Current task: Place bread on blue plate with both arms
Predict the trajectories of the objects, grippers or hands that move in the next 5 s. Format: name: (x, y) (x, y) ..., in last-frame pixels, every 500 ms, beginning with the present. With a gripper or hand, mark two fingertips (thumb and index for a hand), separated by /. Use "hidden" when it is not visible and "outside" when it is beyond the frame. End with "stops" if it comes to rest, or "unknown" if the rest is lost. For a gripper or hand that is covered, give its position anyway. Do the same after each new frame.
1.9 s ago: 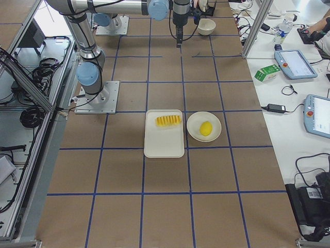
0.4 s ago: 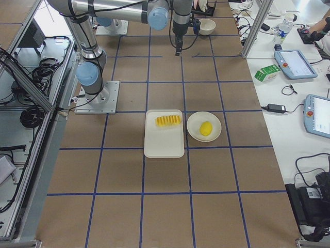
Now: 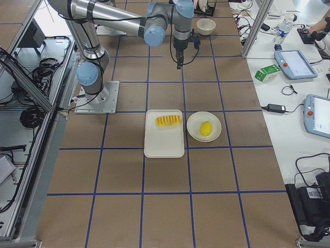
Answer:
yellow ridged bread: (169, 120) (169, 120) (169, 120) (169, 120) (169, 120) (169, 120) (169, 120) (169, 118) (174, 106) (178, 94) (182, 83)
blue plate: hidden (183, 2) (183, 2) (183, 2) (183, 2) (183, 2) (183, 2) (183, 2) (183, 7) (184, 11) (184, 14)
left gripper: (179, 69)/(179, 67) (178, 89)/(178, 86) (175, 101)/(175, 97) (173, 112)/(173, 108) (172, 118)/(172, 113) (172, 123)/(172, 117) (171, 127)/(171, 121) (171, 123)/(171, 118) (176, 110)/(176, 105) (181, 97)/(181, 93) (185, 86)/(185, 81)

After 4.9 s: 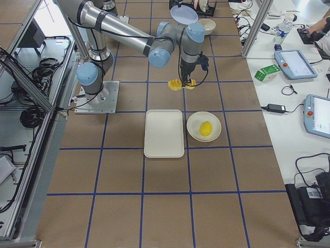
yellow ridged bread: (182, 84) (183, 79) (184, 72) (184, 64) (184, 54) (184, 49) (183, 52) (182, 55) stops
blue plate: (184, 14) hidden (186, 49) (186, 50) (185, 53) stops
left gripper: (185, 86)/(185, 82) (186, 81)/(186, 77) (186, 74)/(186, 70) (187, 66)/(187, 62) (187, 56)/(187, 53) (187, 50)/(187, 47) (188, 51)/(188, 48) (188, 51)/(188, 48) (186, 50)/(186, 46) (183, 46)/(183, 43) (180, 43)/(180, 40)
right gripper: (179, 7)/(179, 5) (183, 19)/(183, 16) (184, 34)/(184, 32) outside outside outside outside outside outside outside outside
person's hand: (310, 32)/(306, 31) (310, 32)/(306, 31) (310, 32)/(306, 31) (310, 32)/(306, 30) (310, 32)/(306, 30) (310, 31)/(306, 29) (309, 28)/(305, 26) (308, 26)/(303, 23) stops

